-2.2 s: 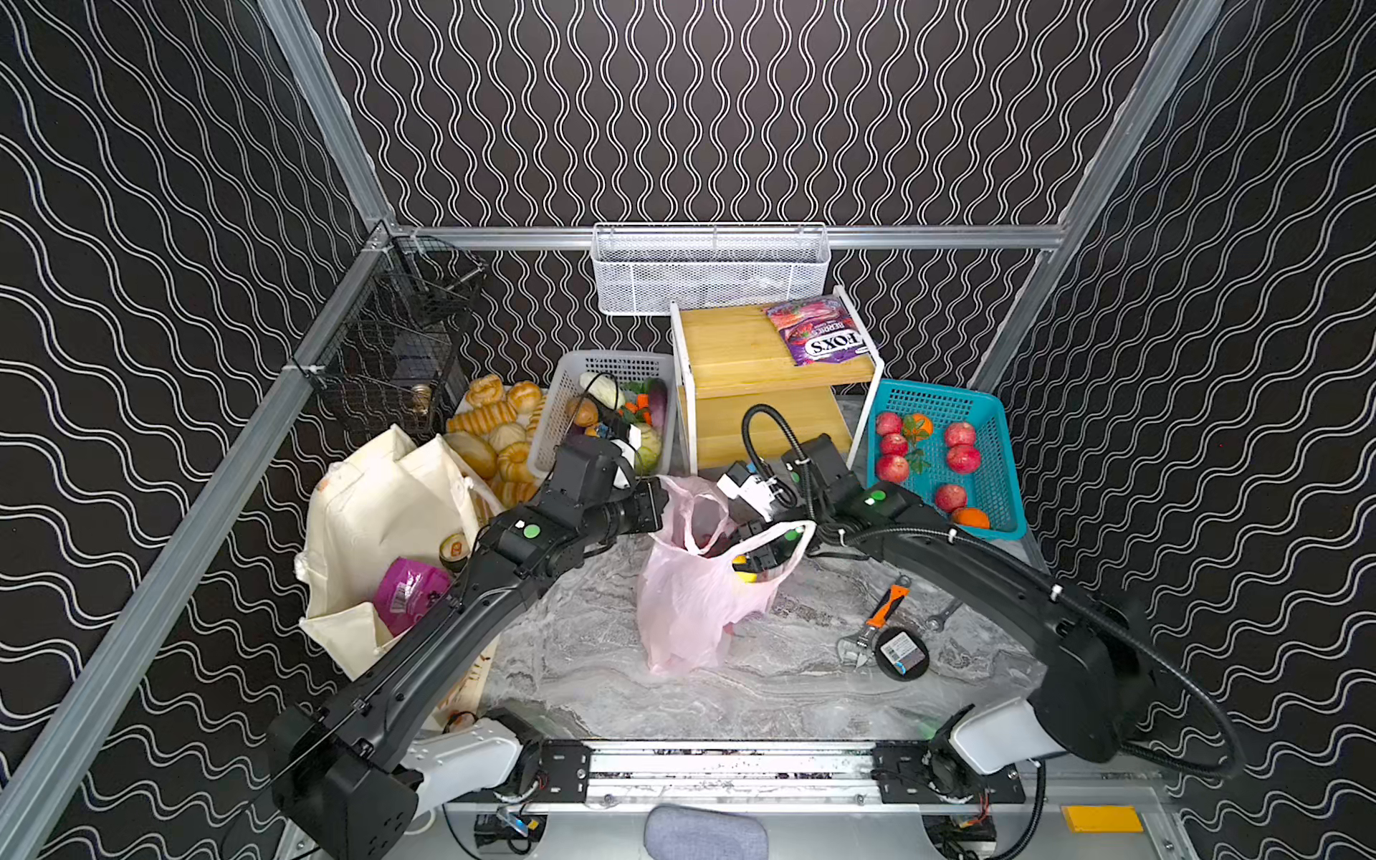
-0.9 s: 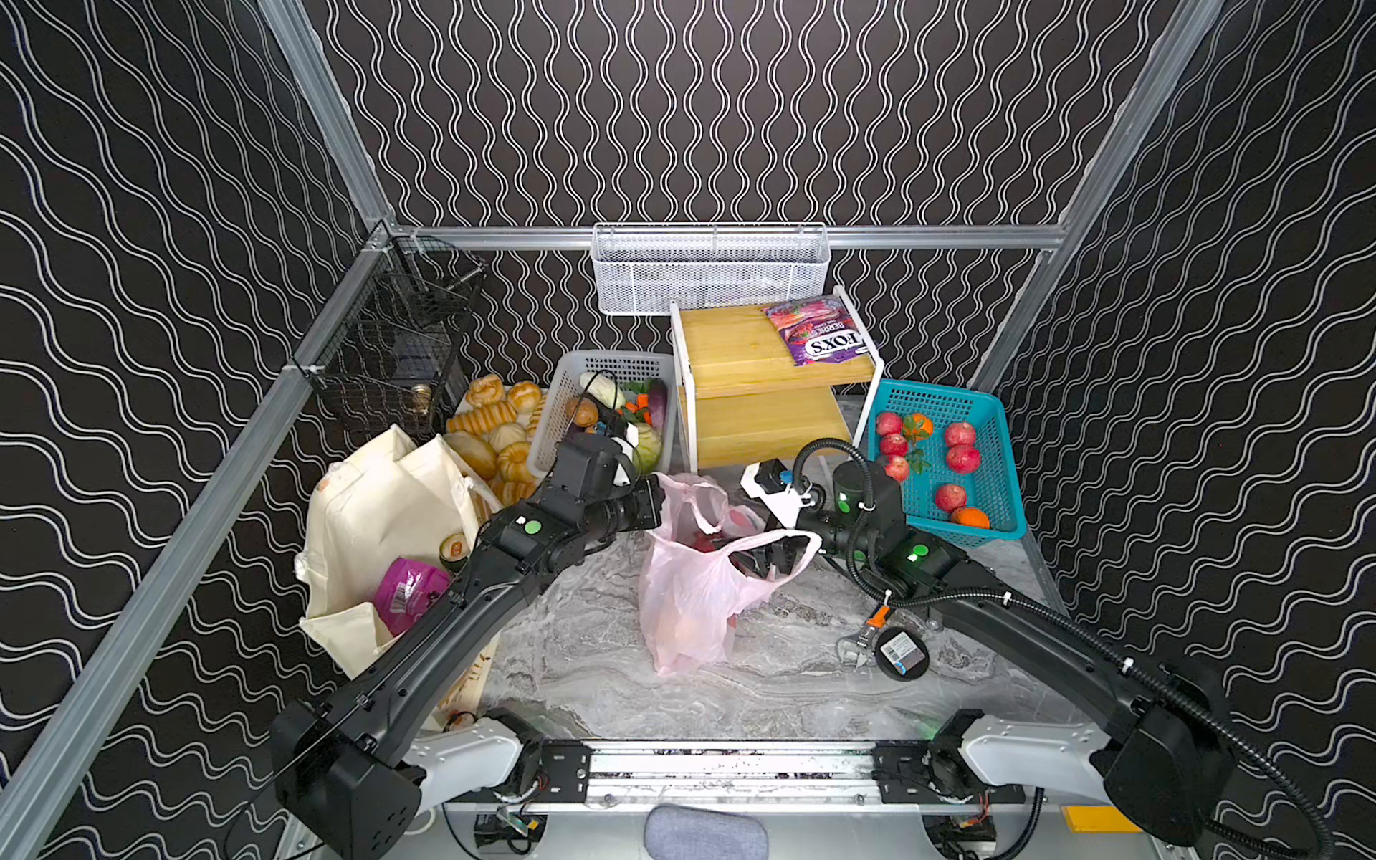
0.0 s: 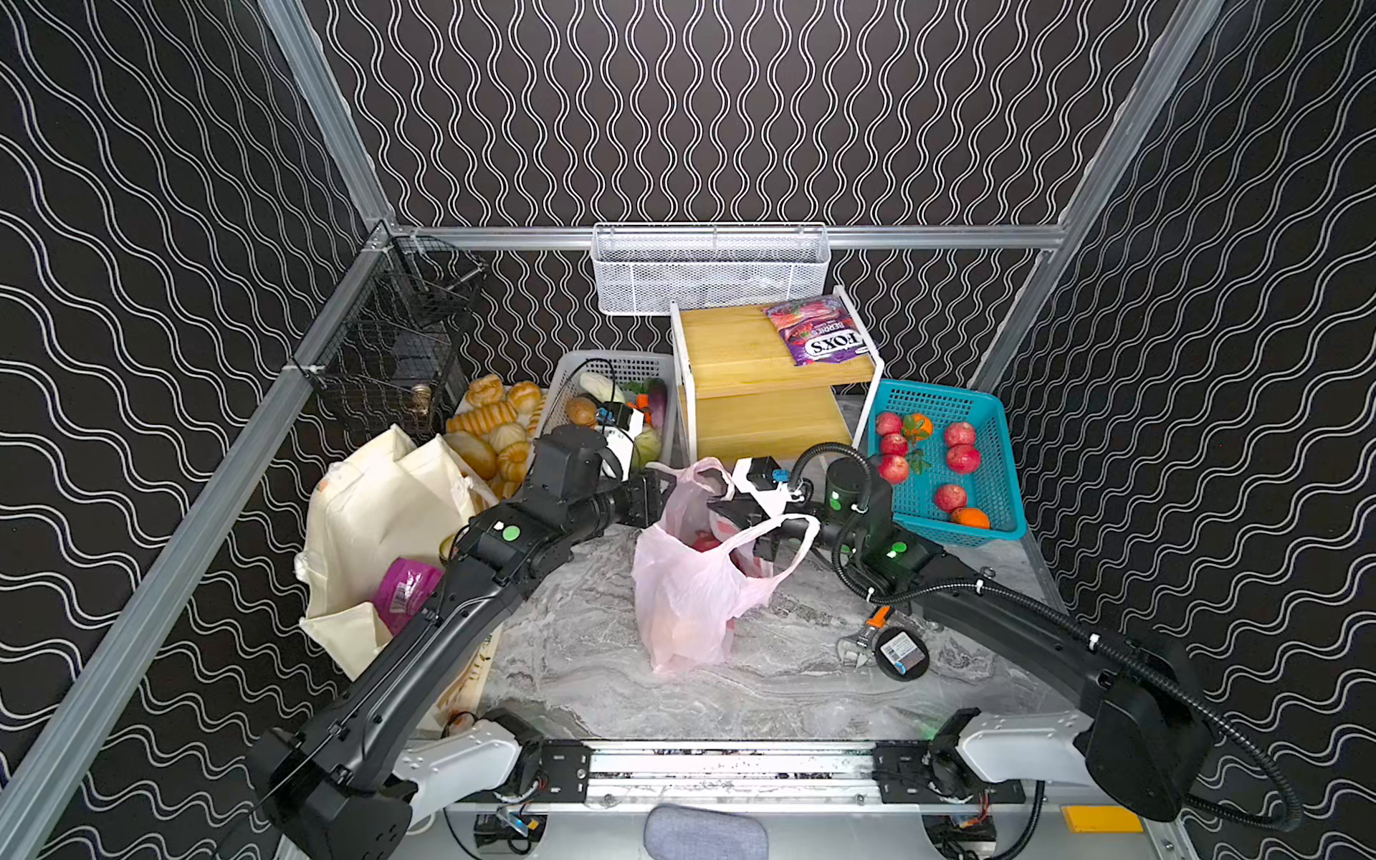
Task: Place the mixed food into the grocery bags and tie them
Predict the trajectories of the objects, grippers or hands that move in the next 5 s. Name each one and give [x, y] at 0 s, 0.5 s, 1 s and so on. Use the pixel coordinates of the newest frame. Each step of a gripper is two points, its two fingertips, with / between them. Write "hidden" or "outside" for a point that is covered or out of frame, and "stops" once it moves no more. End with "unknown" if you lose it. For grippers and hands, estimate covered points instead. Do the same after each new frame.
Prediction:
robot's left gripper: [649, 476]/[675, 481] [666, 458]/[693, 483] [716, 449]/[728, 487] [719, 470]/[720, 473] [663, 419]/[664, 420] [656, 418]/[657, 419] [630, 428]/[631, 429] [611, 456]/[628, 456] [673, 408]/[701, 415] [776, 451]/[792, 465] [780, 468]/[781, 469]
robot's right gripper: [708, 503]/[709, 502] [710, 501]/[710, 500] [709, 506]/[710, 503] [713, 508]/[720, 489] [775, 464]/[810, 446] [779, 533]/[802, 512] [815, 473]/[815, 472] [799, 446]/[801, 444] [781, 453]/[784, 449] stops

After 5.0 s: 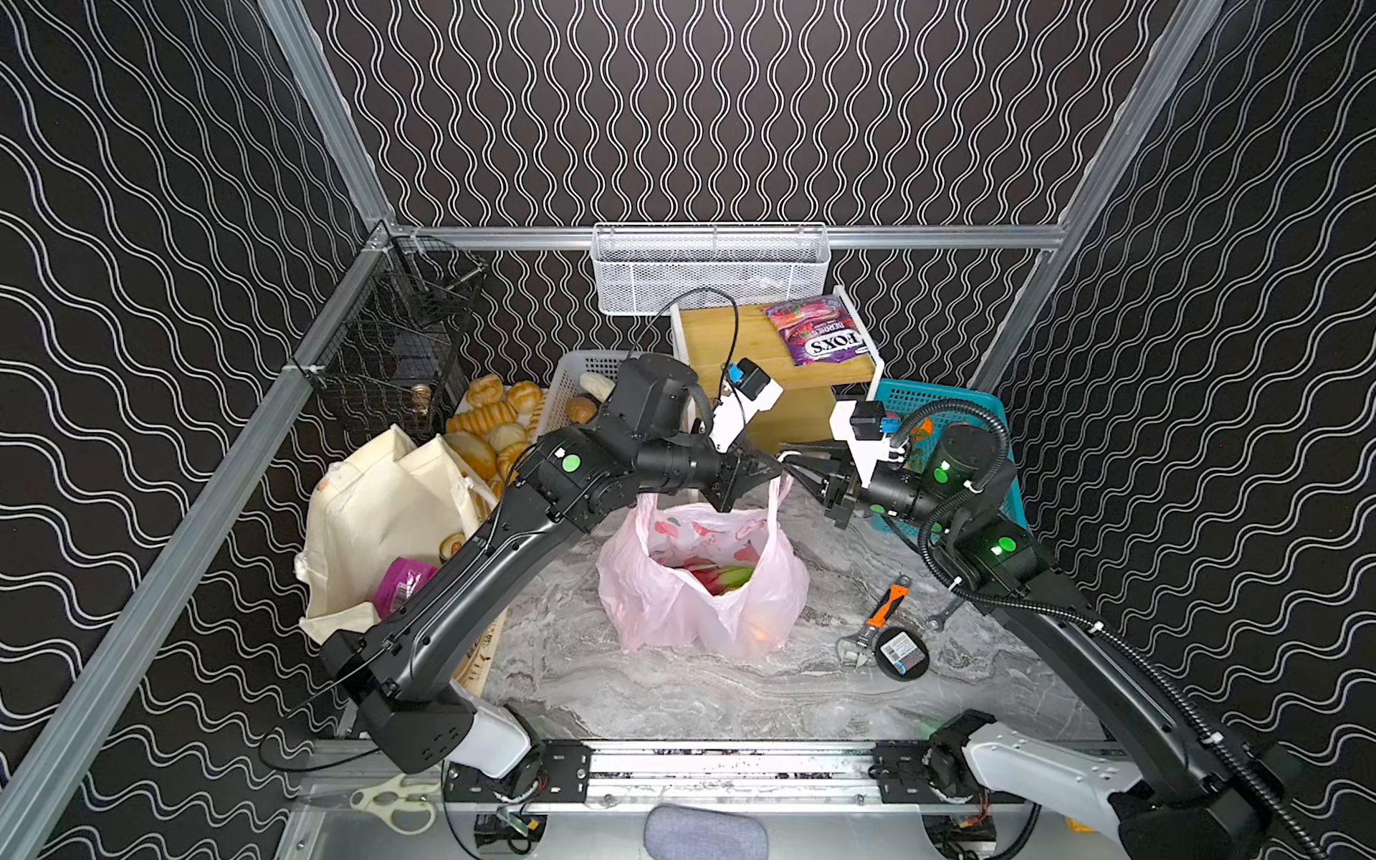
robot's left gripper: [780, 468]/[781, 469] [767, 464]/[768, 464] [768, 463]/[768, 463] [765, 461]/[765, 461] [755, 453]/[765, 460] [606, 417]/[663, 450] [624, 475]/[662, 509] [635, 477]/[652, 499] [637, 480]/[653, 510] [642, 468]/[656, 500] [644, 451]/[660, 488]
robot's right gripper: [775, 458]/[779, 449] [793, 491]/[820, 450] [759, 500]/[772, 467] [750, 504]/[751, 494] [751, 495]/[751, 494] [762, 478]/[763, 478] stops

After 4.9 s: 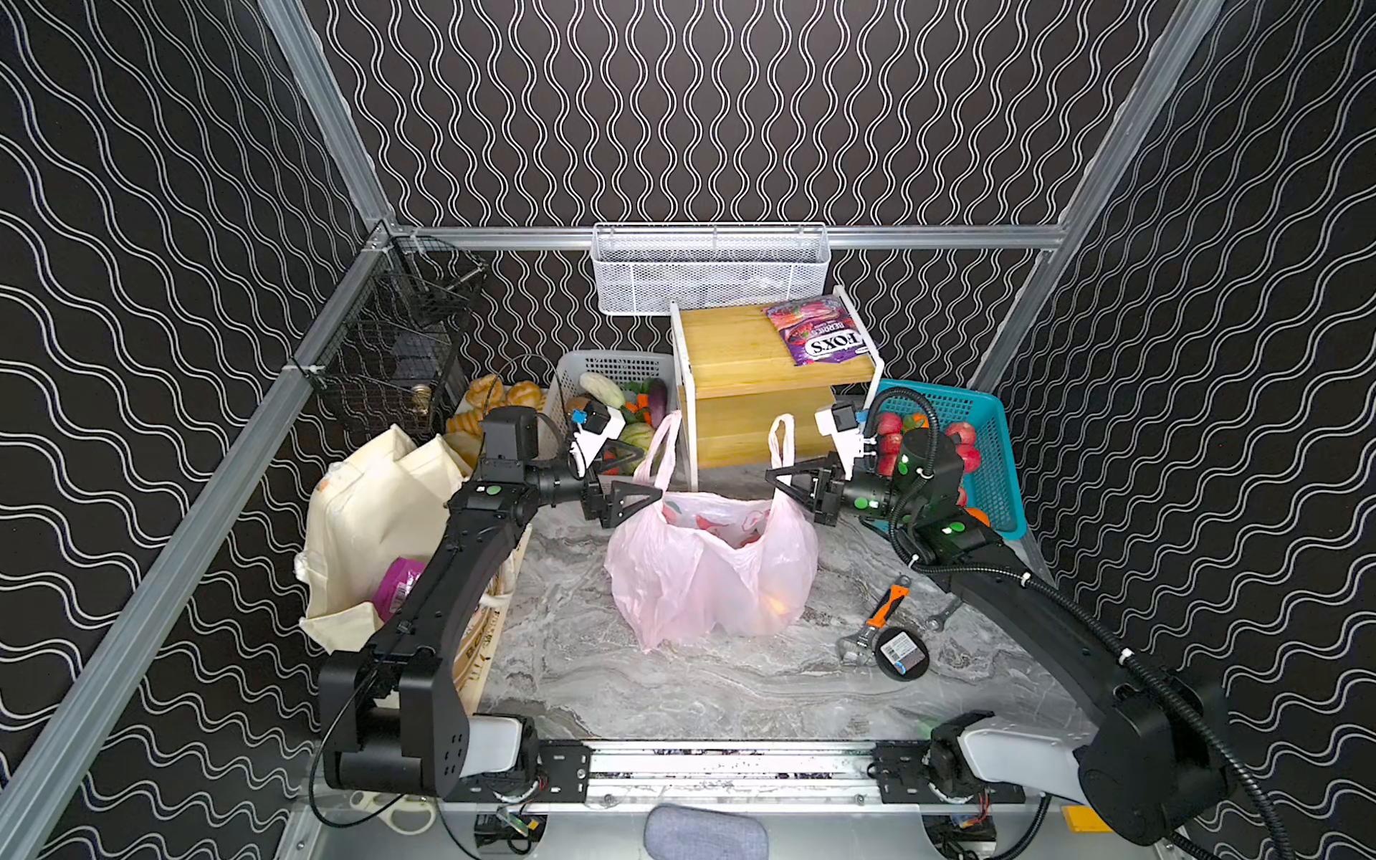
robot's left gripper: [643, 454]/[660, 493] [648, 459]/[667, 498] [650, 460]/[669, 488] [655, 473]/[656, 474] [713, 505]/[713, 505] [732, 512]/[733, 513] [736, 516]/[737, 517] [741, 517]/[741, 518] [744, 515]/[744, 515] [744, 515]/[745, 518] [728, 489]/[743, 525]
robot's right gripper: [767, 474]/[767, 474] [766, 473]/[766, 473] [766, 473]/[766, 472] [767, 471]/[767, 470] [744, 474]/[744, 473] [732, 503]/[734, 499] [739, 531]/[747, 511] [736, 527]/[742, 505] [737, 516]/[741, 497] [737, 503]/[738, 497] [738, 498]/[738, 497]

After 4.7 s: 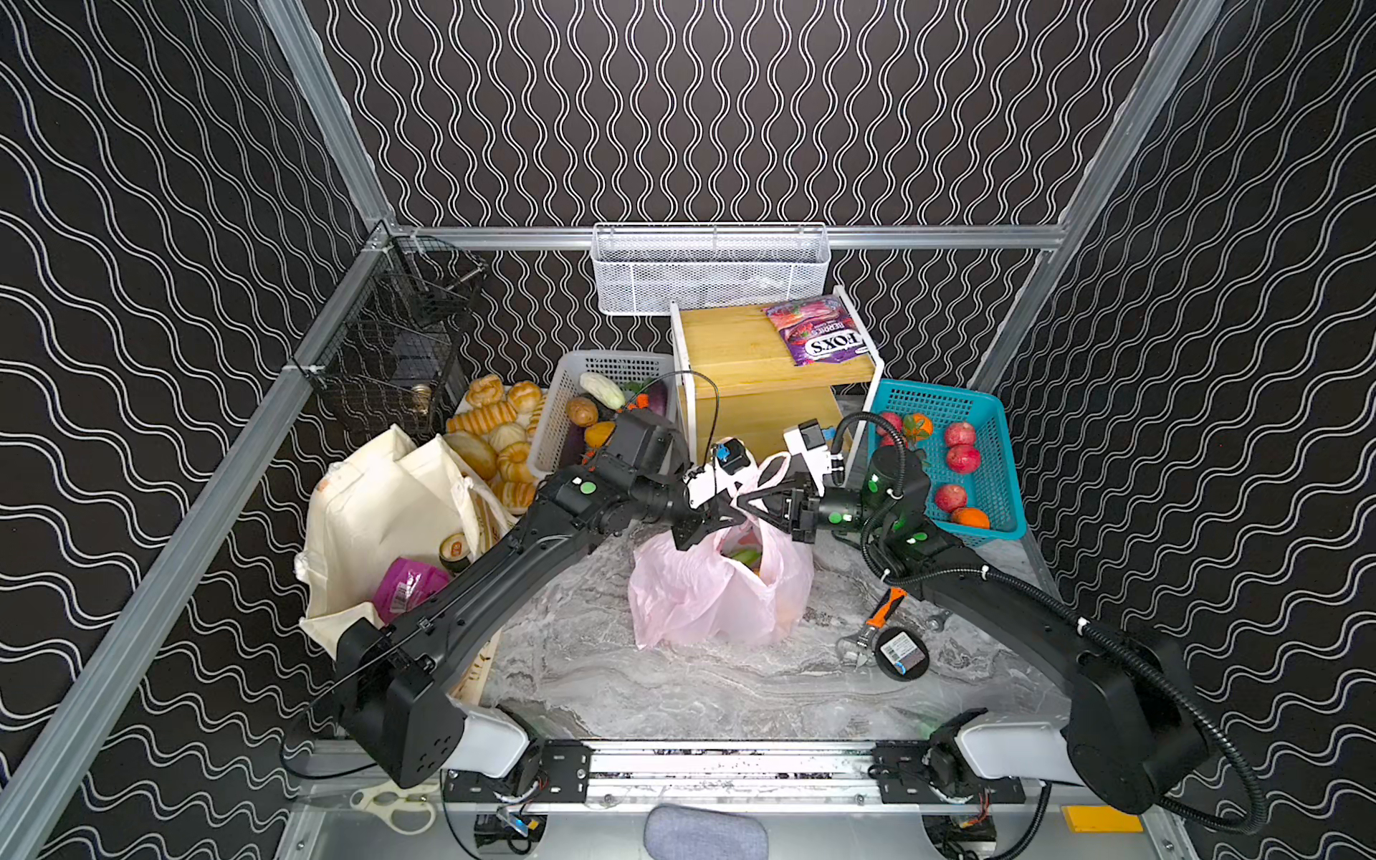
pink plastic bag: [720, 576] [720, 575] [721, 573] [723, 566] [725, 568] [729, 573] [730, 578] [737, 583] [749, 584] [757, 578] [759, 577]
robot's left gripper: [742, 512]/[745, 520] [711, 466]/[733, 505] [722, 441]/[730, 452] [725, 486]/[725, 487] [760, 502]/[760, 503] [775, 545]/[776, 545] [757, 539]/[757, 540] [766, 517]/[767, 518] [770, 504]/[771, 505] stops
robot's right gripper: [738, 500]/[738, 499] [738, 499]/[738, 498] [737, 500]/[737, 499] [752, 478]/[752, 478] [755, 485]/[756, 485] [758, 493]/[758, 492] [756, 506]/[757, 505] [750, 516]/[750, 515] [747, 543]/[749, 535] [767, 563]/[776, 526] [801, 542]/[820, 504]

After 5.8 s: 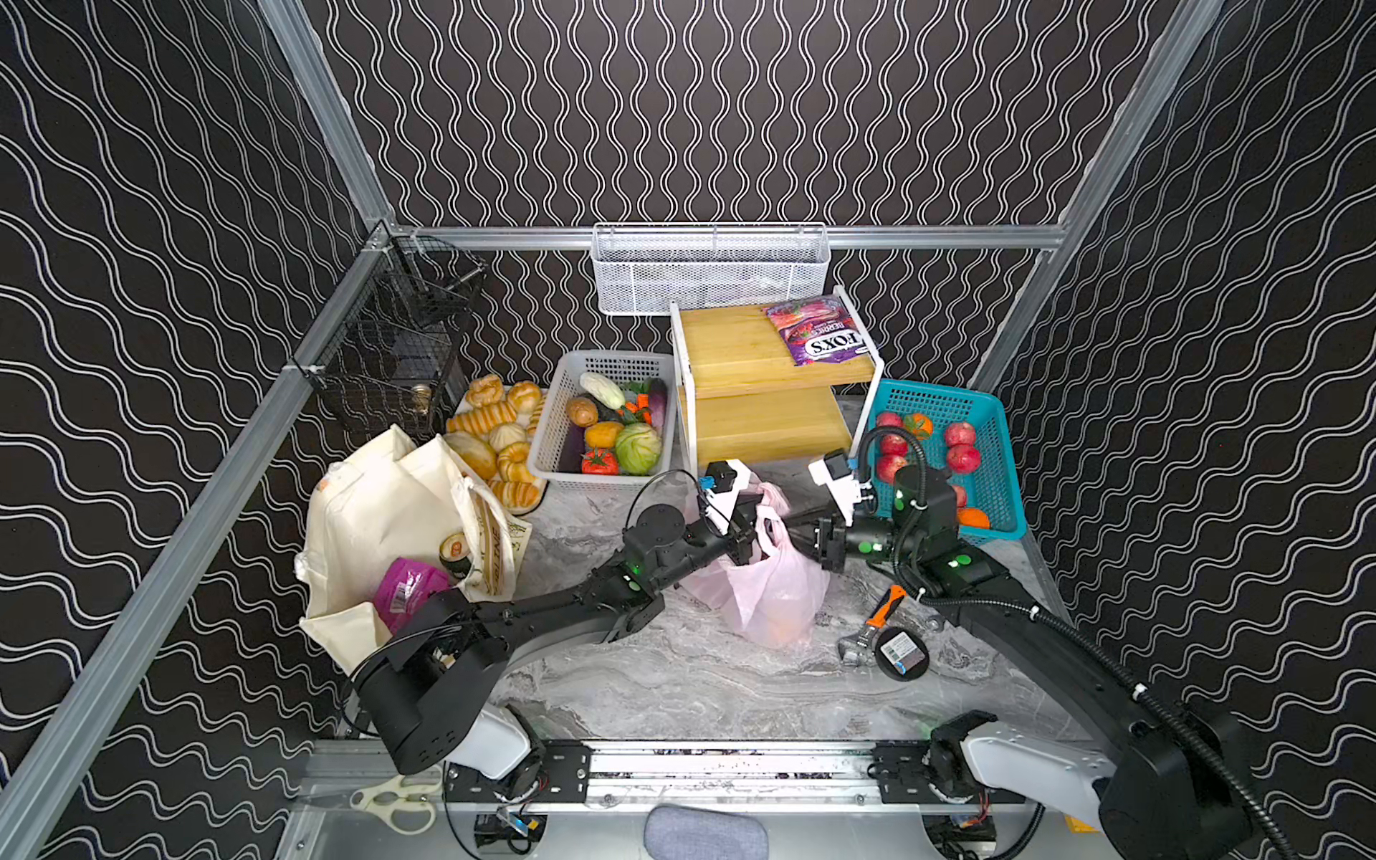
robot's left gripper: [778, 499]/[779, 500] [788, 507]/[789, 508] [793, 515]/[793, 516] [796, 515]/[796, 515] [798, 514]/[799, 515] [801, 518]/[803, 522] [802, 524]/[805, 530] [802, 526]/[805, 533] stops
robot's right gripper: [770, 530]/[771, 527] [758, 557]/[762, 547] [805, 516]/[817, 505] [788, 524]/[791, 520] [790, 527]/[801, 513] [784, 528]/[798, 504] [783, 532]/[792, 514] [783, 536]/[794, 514] [783, 537]/[794, 515] [783, 543]/[796, 514] [791, 550]/[806, 520]

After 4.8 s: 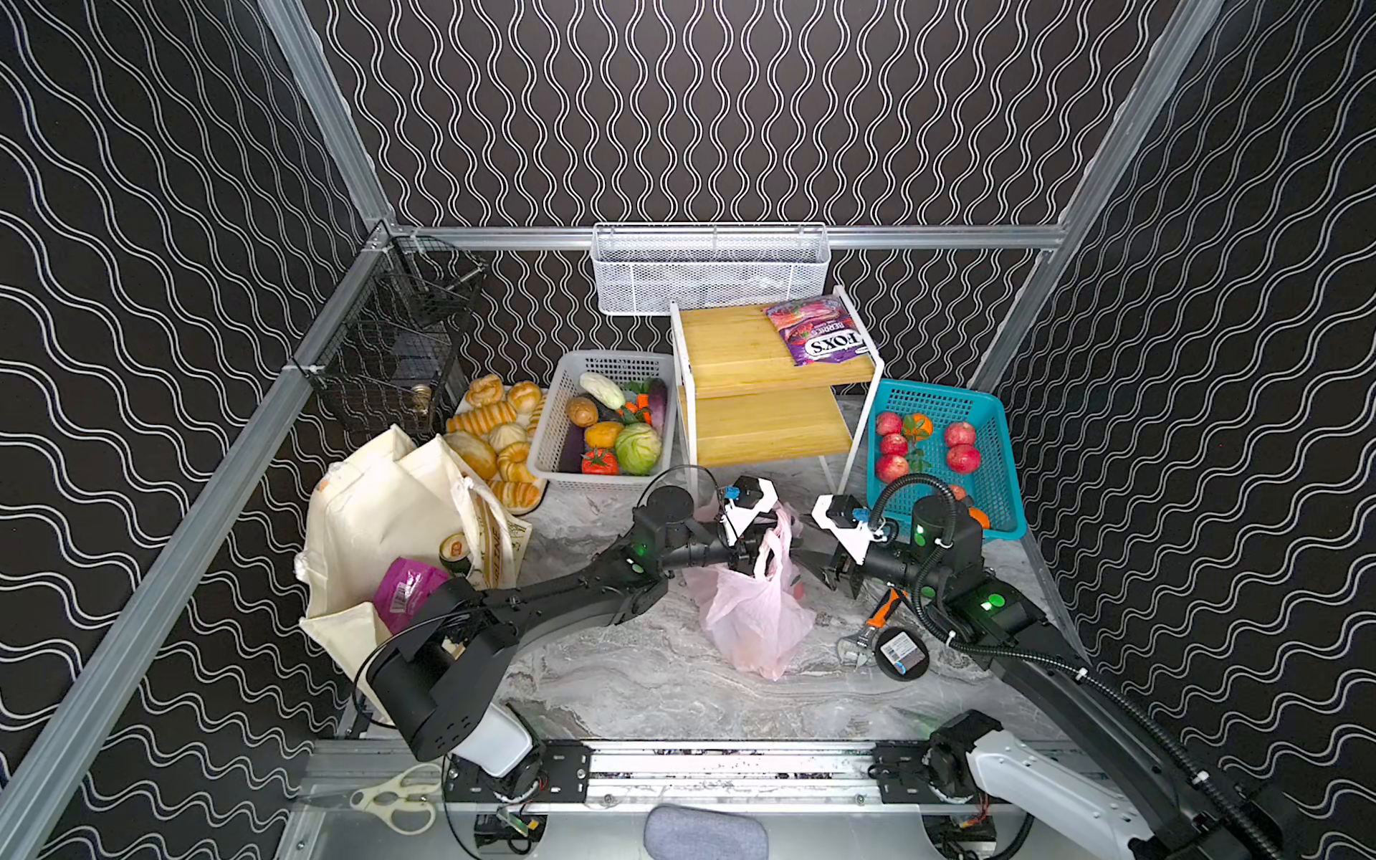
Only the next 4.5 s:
robot's left gripper: [794, 522]/[802, 543] [796, 531]/[798, 538] [792, 532]/[798, 550] [784, 528]/[794, 558] [788, 546]/[789, 550] [792, 543]/[793, 546] [775, 526]/[782, 544] [768, 522]/[781, 552] [770, 531]/[775, 542] [750, 510]/[767, 545]
robot's right gripper: [787, 548]/[800, 519] [799, 544]/[814, 518] [807, 543]/[820, 526] [795, 535]/[803, 524] [783, 541]/[792, 524] [778, 540]/[781, 532] [796, 529]/[796, 528] [784, 538]/[791, 525] [781, 520]/[788, 508] [778, 538]/[784, 527]

